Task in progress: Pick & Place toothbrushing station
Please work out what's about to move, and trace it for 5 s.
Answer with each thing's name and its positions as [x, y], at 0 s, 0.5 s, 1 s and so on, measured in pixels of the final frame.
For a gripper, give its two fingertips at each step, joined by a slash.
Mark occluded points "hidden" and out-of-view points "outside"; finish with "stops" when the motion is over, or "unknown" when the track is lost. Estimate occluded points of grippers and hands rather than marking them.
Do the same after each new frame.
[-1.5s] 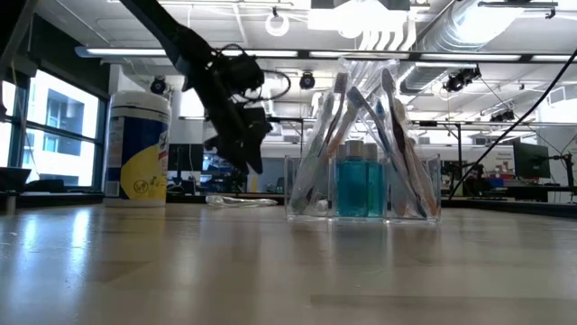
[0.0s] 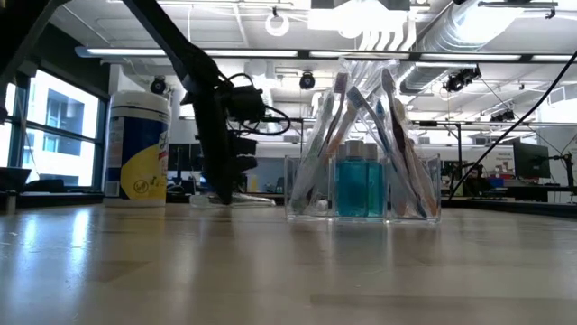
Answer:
wrapped green toothbrush: [234, 200] [235, 125] [236, 50] hidden hidden hidden hidden hidden [394, 11] [396, 9] [407, 7]
robot's left gripper: [225, 204]/[226, 204] [224, 141]/[224, 141] [210, 55]/[210, 55] outside outside outside outside outside outside outside outside

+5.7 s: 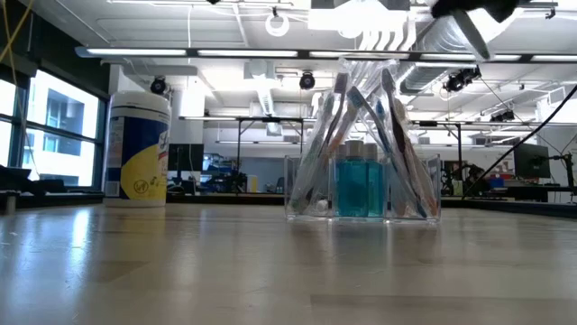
wrapped green toothbrush: [463, 20] [460, 36] [434, 53] [415, 79] [412, 114] [417, 127] [423, 133] stops
wrapped brown toothbrush: [403, 142] [403, 142] [403, 142] [403, 142] [403, 142] [404, 136] [405, 130] [405, 127] [403, 132] stops
robot's left gripper: outside [274, 30]/[272, 43] [263, 74]/[259, 70] [263, 77]/[258, 70] [259, 79]/[255, 72] [258, 80]/[253, 73] stops
robot's right gripper: [428, 9]/[428, 11] [439, 30]/[439, 31] [419, 51]/[419, 52] [399, 78]/[399, 79] [394, 116]/[394, 117] [395, 140]/[396, 142] [398, 132]/[396, 145] [398, 131]/[395, 147] [385, 122]/[385, 136] [379, 132]/[383, 142] [377, 118]/[382, 129]

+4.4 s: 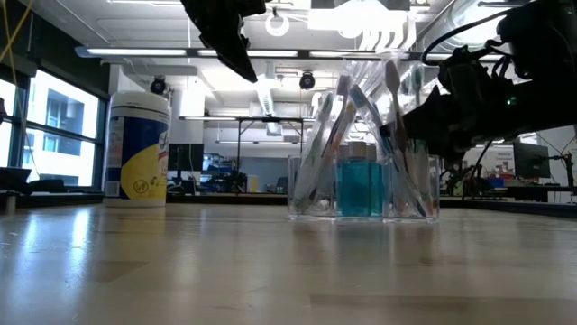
robot's left gripper: [254, 82]/[250, 75] [254, 82]/[250, 75] [254, 83]/[250, 75] [254, 83]/[249, 75] [253, 83]/[249, 76] [268, 78]/[265, 77] [285, 82]/[283, 75] [298, 119]/[303, 114] [306, 118]/[317, 108] [310, 144]/[325, 138] [316, 167]/[331, 160]
robot's right gripper: [379, 132]/[383, 142] [378, 123]/[383, 134] [377, 115]/[383, 124] [378, 69]/[383, 81] [389, 15]/[393, 30] outside outside outside [428, 1]/[440, 4] stops

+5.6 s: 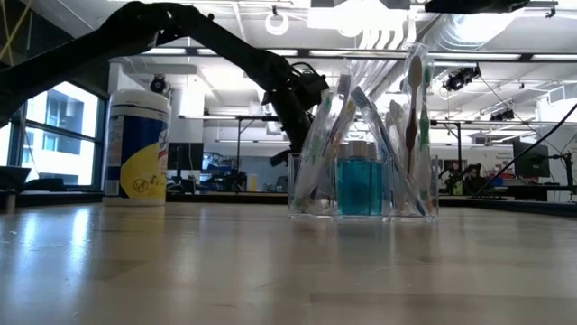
robot's left gripper: [314, 183]/[330, 177] [312, 185]/[329, 180] [315, 187]/[329, 182] [320, 158]/[332, 151] [277, 93]/[287, 88] [247, 53]/[256, 48] [242, 27]/[251, 21] [199, 48]/[210, 43] [214, 63]/[220, 55] [204, 80]/[209, 72] [196, 86]/[200, 78]
robot's right gripper: [426, 7]/[438, 6] [426, 7]/[437, 7] [426, 7]/[437, 7] outside outside outside [349, 88]/[345, 84] [345, 137]/[335, 129] [331, 168]/[318, 160] [330, 179]/[316, 171] [332, 195]/[317, 186]

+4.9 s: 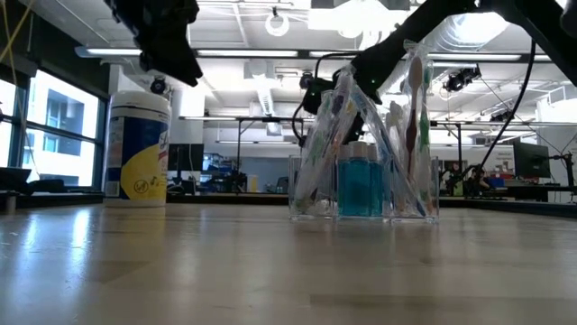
wrapped pale toothbrush: [326, 204] [327, 204] [328, 203] [328, 202] [333, 185] [342, 124] hidden hidden hidden hidden hidden
robot's left gripper: [197, 84]/[201, 77] [194, 89]/[198, 82] [193, 90]/[196, 83] [192, 90]/[195, 82] [194, 89]/[197, 81] [195, 88]/[198, 80] [206, 87]/[209, 78] [273, 25]/[272, 14] outside outside outside
robot's right gripper: [333, 195]/[318, 187] [336, 196]/[321, 189] [334, 209]/[320, 202] [341, 211]/[334, 209] [339, 209]/[338, 208] [331, 148]/[330, 148] [351, 46]/[351, 46] outside outside outside outside

